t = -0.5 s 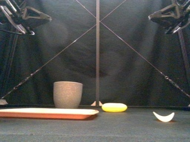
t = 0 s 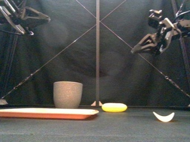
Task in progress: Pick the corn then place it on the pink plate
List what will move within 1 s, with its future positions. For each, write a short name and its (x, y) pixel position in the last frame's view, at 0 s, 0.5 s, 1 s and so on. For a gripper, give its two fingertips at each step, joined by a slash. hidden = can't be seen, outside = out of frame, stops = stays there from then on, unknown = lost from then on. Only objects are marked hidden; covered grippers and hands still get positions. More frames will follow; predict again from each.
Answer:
right gripper: (132, 52)/(132, 53) (128, 82)/(126, 81) (117, 97)/(115, 95)

